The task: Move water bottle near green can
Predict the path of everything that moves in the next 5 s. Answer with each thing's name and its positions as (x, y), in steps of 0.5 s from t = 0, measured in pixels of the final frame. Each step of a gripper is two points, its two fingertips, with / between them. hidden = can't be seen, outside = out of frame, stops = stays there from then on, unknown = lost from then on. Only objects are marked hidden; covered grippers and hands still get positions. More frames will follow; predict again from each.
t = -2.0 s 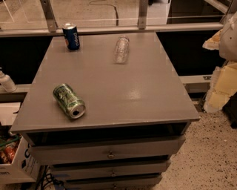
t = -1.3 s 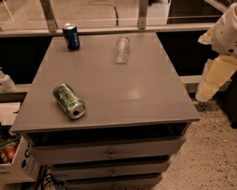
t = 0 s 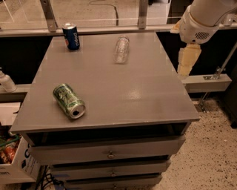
robot gripper with yellow fingers: (171, 31)/(181, 78) (167, 30)/(180, 75) (156, 30)/(176, 70) (145, 31)/(172, 68) (137, 33)/(169, 66) (130, 35)/(166, 63) (127, 36)/(165, 63) (124, 36)/(161, 63) (120, 36)/(157, 60) (113, 39)/(151, 58) (107, 42)/(146, 55)

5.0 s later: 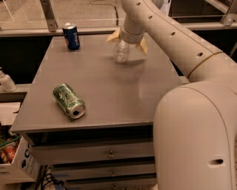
clear plastic water bottle: (122, 50) (122, 50) (122, 50) (125, 49) (126, 49) (128, 51) (124, 58) (123, 60) (118, 66) (110, 72) (102, 81)
robot gripper with yellow fingers: (107, 42)/(146, 55) (106, 46)/(140, 55) (112, 53)/(131, 58) (115, 52)/(133, 56) (117, 53)/(134, 58) (118, 55)/(135, 61) (114, 63)/(133, 69) (114, 65)/(133, 71) (109, 71)/(128, 75) (102, 78)/(122, 78) (93, 88)/(114, 85)

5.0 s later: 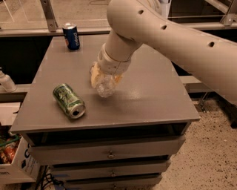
clear plastic water bottle: (102, 81) (98, 90) (96, 96) (95, 101) (95, 104) (95, 105) (94, 106) stops
green can: (69, 101) (69, 101) (68, 102) (67, 102) (68, 102) (68, 101) (67, 102) (64, 103) (62, 104) (64, 103) (65, 103)
robot gripper with yellow fingers: (93, 88)/(114, 85) (89, 98)/(111, 94) (87, 107)/(110, 101) (87, 113)/(110, 106) (87, 117)/(111, 109) (88, 119)/(111, 110) (86, 120)/(111, 111) (71, 118)/(121, 108) (65, 116)/(124, 106) (75, 97)/(135, 95) (87, 77)/(146, 86)

